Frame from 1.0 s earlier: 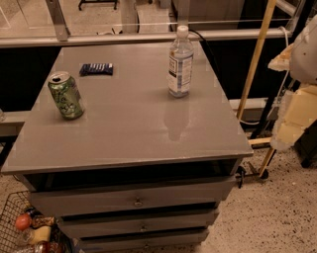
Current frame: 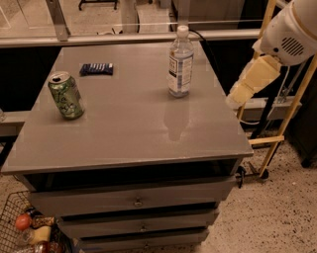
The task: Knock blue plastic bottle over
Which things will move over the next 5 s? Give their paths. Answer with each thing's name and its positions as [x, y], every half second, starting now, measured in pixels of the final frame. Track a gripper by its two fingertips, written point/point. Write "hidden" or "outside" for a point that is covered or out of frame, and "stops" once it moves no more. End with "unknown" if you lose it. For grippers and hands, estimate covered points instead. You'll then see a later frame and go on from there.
clear plastic bottle with blue label: [181, 64] [181, 64] [181, 64] [181, 64] [181, 64] [181, 64] [181, 64] [181, 64] [180, 64] [182, 58] [176, 48]
robot gripper with yellow fingers: [230, 104]/[254, 47] [214, 98]/[243, 47] [199, 92]/[233, 47] [181, 89]/[218, 48] [171, 87]/[211, 49] [167, 79]/[207, 46] [161, 73]/[202, 45] [159, 69]/[198, 45] [165, 64]/[183, 53] [167, 59]/[185, 48] [162, 51]/[178, 40]

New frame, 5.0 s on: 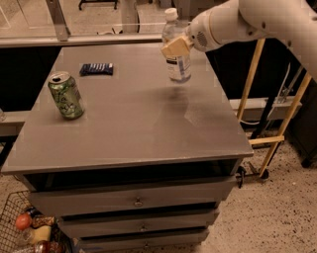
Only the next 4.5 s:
clear plastic bottle with blue label: [176, 48] [172, 53] [168, 64] [163, 78] [159, 92] [156, 96] [155, 97] [154, 97] [153, 98] [151, 100]
robot gripper with yellow fingers: [162, 51]/[178, 40] [161, 62]/[170, 44] [160, 76]/[161, 57] [160, 92]/[153, 73] [160, 108]/[145, 89] [157, 113]/[141, 94] [155, 115]/[139, 96] [154, 115]/[138, 96] [155, 117]/[134, 96] [173, 113]/[133, 81]

